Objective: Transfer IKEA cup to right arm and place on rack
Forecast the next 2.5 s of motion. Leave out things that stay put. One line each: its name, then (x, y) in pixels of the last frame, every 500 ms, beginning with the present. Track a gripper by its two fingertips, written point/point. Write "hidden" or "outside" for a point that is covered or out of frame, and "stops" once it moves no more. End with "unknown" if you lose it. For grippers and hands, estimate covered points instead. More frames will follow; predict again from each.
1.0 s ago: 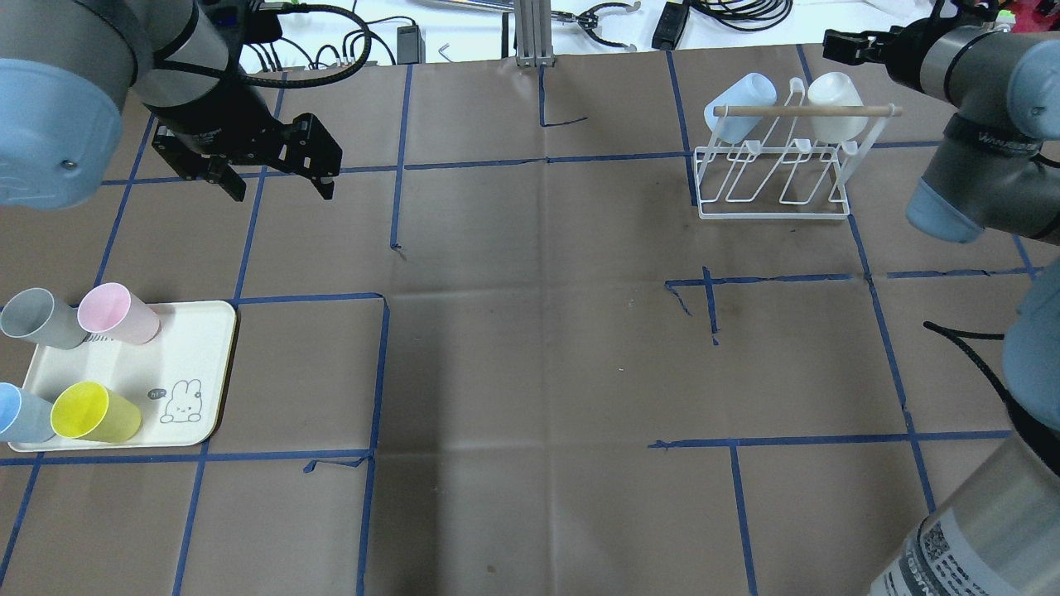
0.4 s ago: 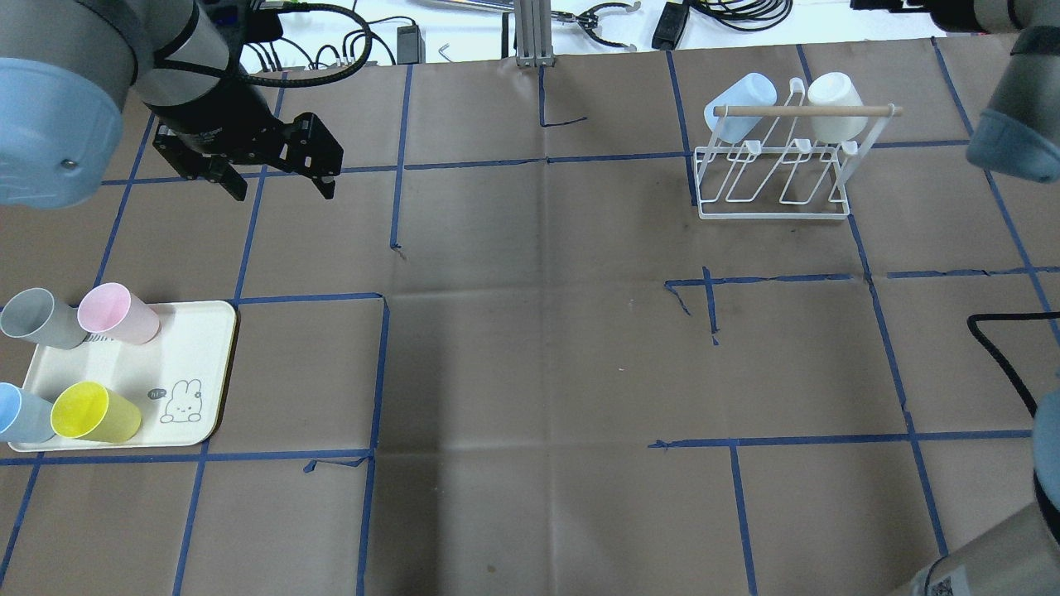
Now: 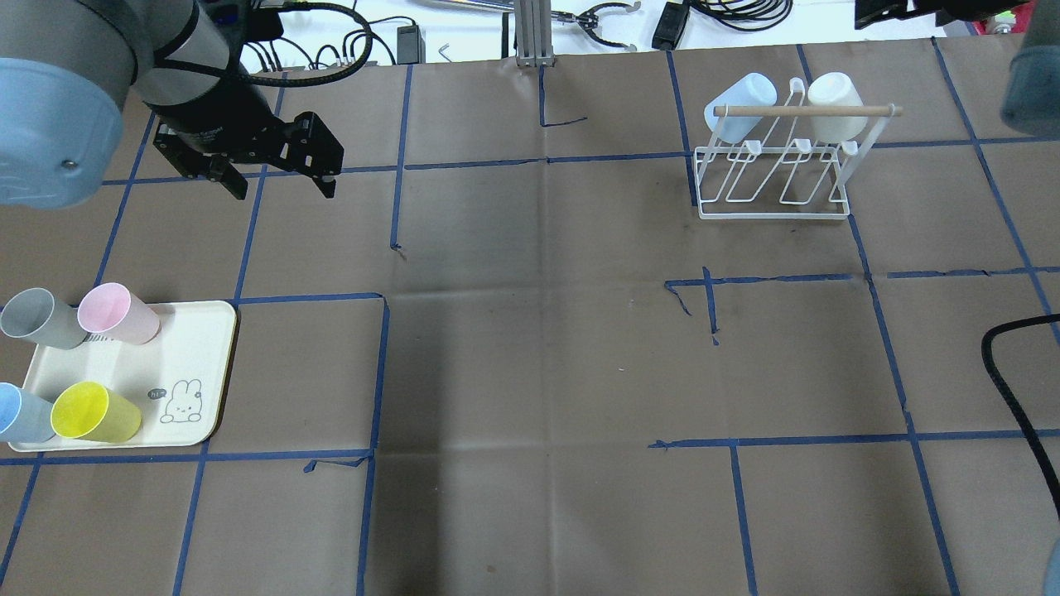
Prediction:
robot's right gripper: (858, 22)/(932, 20) (771, 136)/(846, 128) (730, 192)/(814, 179) (689, 231)/(777, 221) (701, 228)/(790, 219) (705, 225)/(796, 216)

